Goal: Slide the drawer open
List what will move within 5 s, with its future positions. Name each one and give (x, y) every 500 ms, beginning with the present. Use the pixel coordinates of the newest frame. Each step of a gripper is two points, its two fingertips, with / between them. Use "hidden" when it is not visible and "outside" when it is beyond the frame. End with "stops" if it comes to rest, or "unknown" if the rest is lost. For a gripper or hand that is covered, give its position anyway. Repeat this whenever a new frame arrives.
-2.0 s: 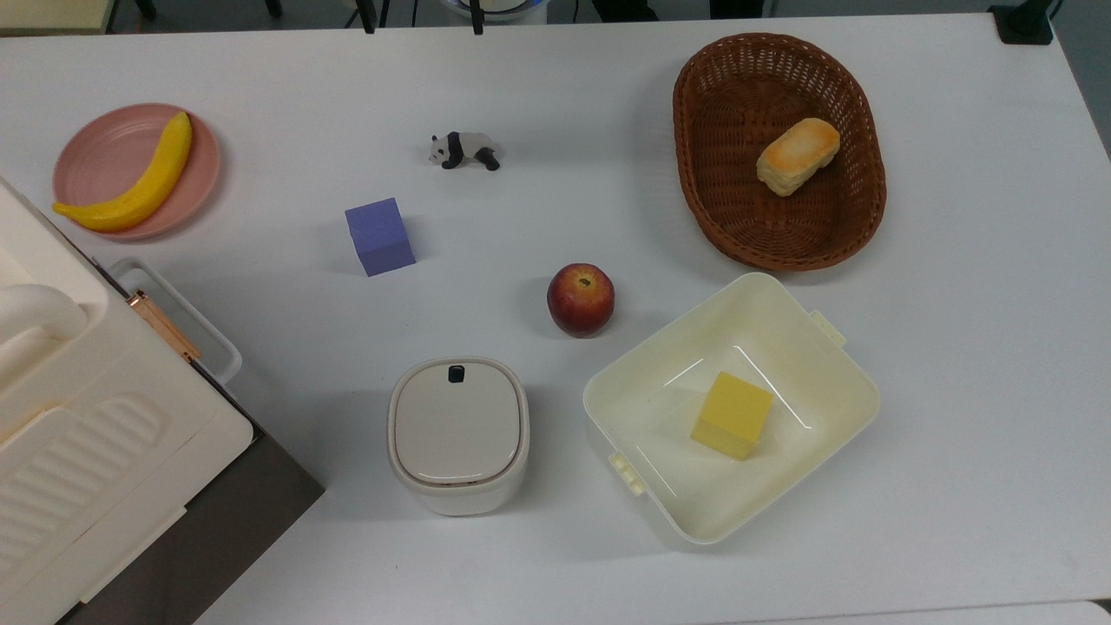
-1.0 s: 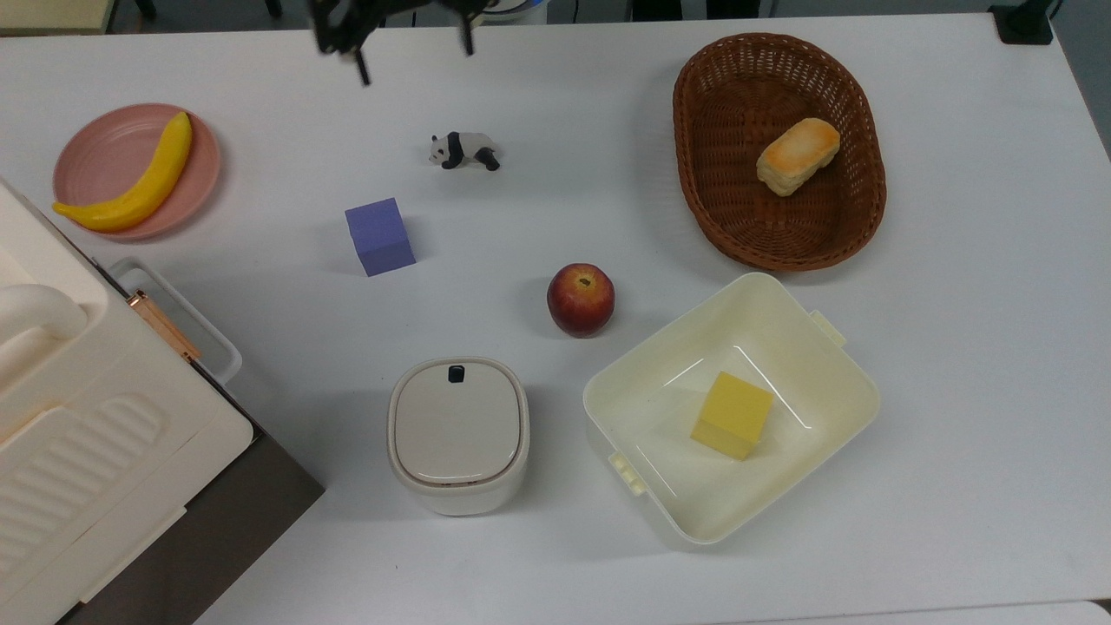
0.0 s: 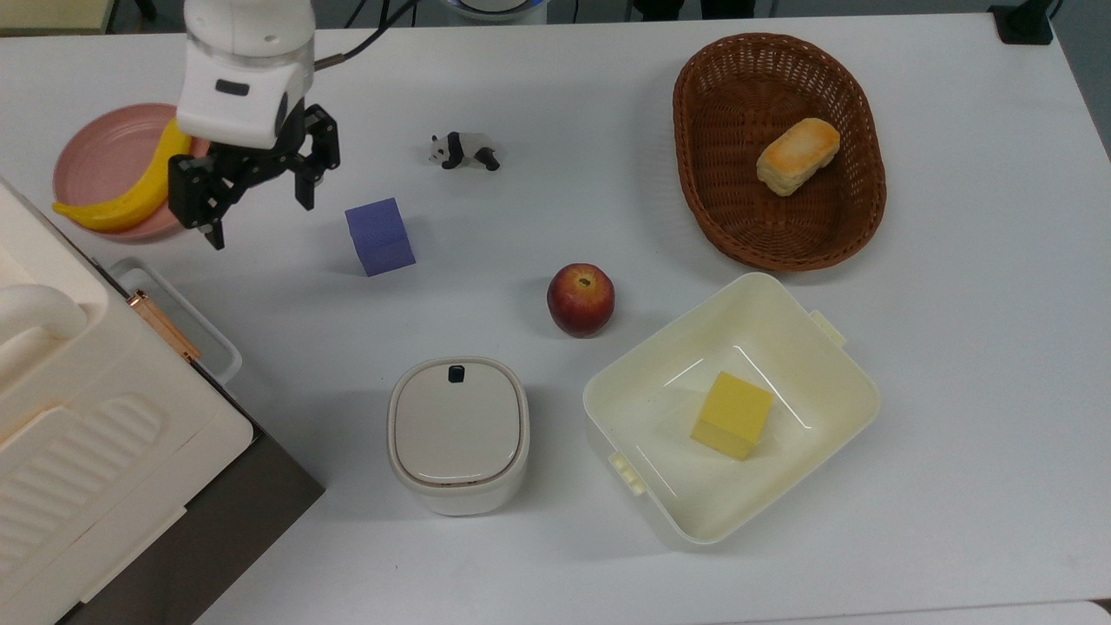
gripper: (220, 243)/(303, 209) (198, 279)/(283, 247) (189, 302)/(275, 270) (188, 313)/(274, 281) (183, 319)/(269, 287) (185, 325)/(270, 292) (184, 327)/(266, 296) (193, 329)/(247, 308) (189, 329)/(245, 310) (185, 328)/(240, 311) (190, 327)/(232, 316)

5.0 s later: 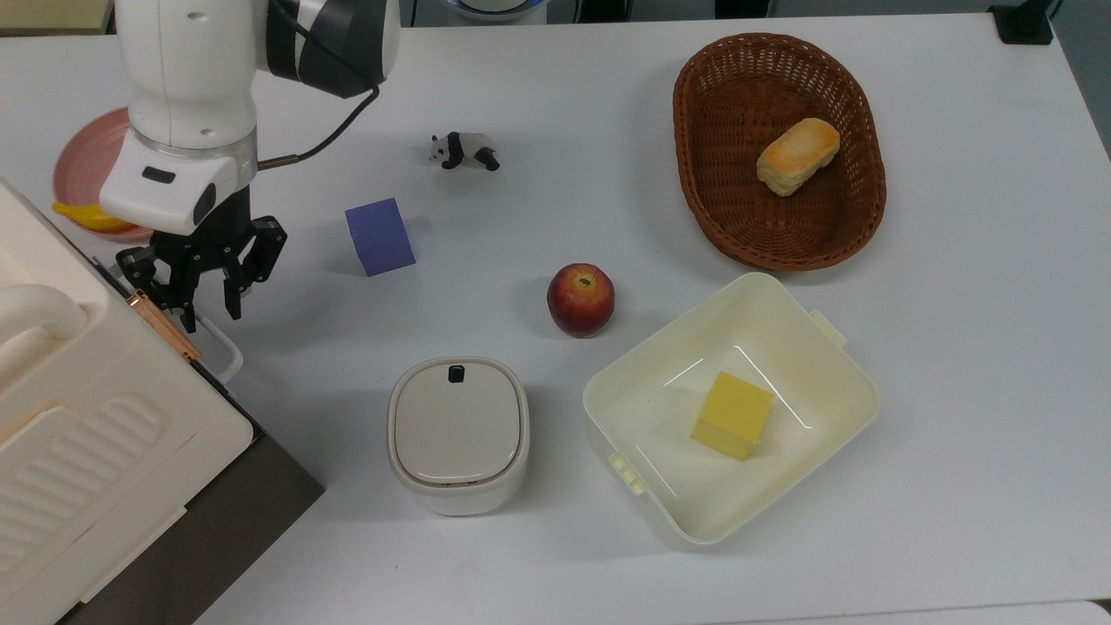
wooden drawer with white handle: (83, 385) (84, 385) (89, 382) (89, 382) (90, 382) (96, 380) (103, 378) (112, 372) (136, 354) (159, 338) (179, 323)
gripper: (190, 327)/(231, 316) (187, 327)/(226, 317) (200, 328)/(216, 324) (200, 328)/(216, 324) (201, 328)/(217, 324) (209, 328)/(224, 324) (215, 326)/(230, 322) (226, 319)/(240, 314) (252, 305)/(264, 301) (276, 290)/(287, 286) (300, 273)/(311, 269)

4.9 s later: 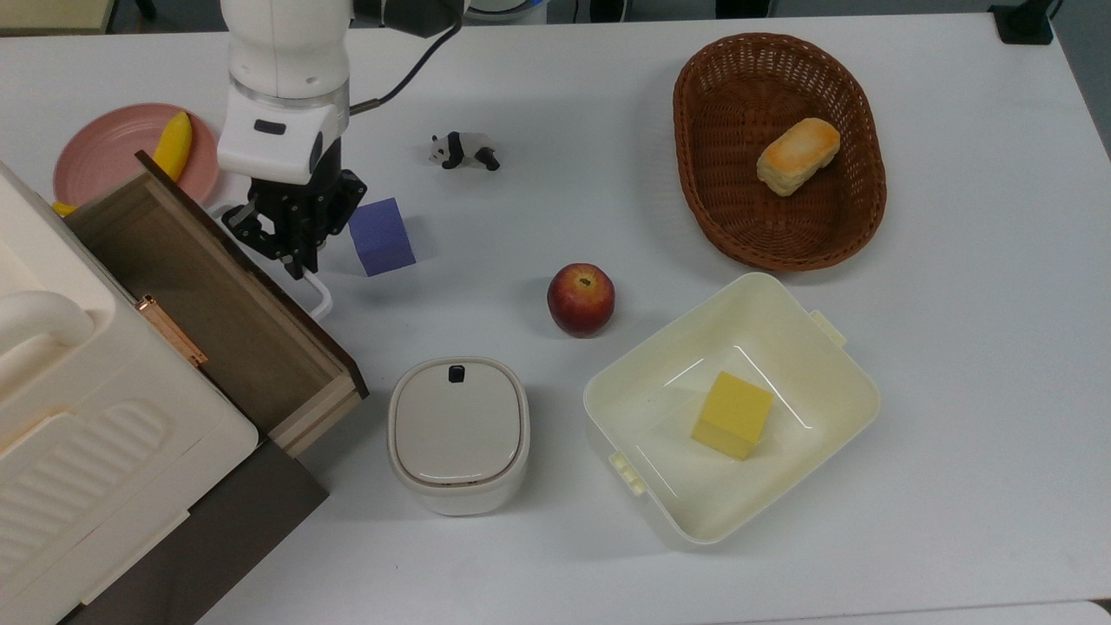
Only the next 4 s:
wooden drawer with white handle: (177, 325) (190, 315) (207, 305) stops
gripper: (297, 276)/(307, 272) (309, 264)/(319, 260) (328, 256)/(337, 252) (335, 258)/(347, 253) (327, 261)/(395, 230) (371, 163)/(463, 160) (393, 87)/(489, 97) (392, 64)/(489, 66) (392, 65)/(490, 65)

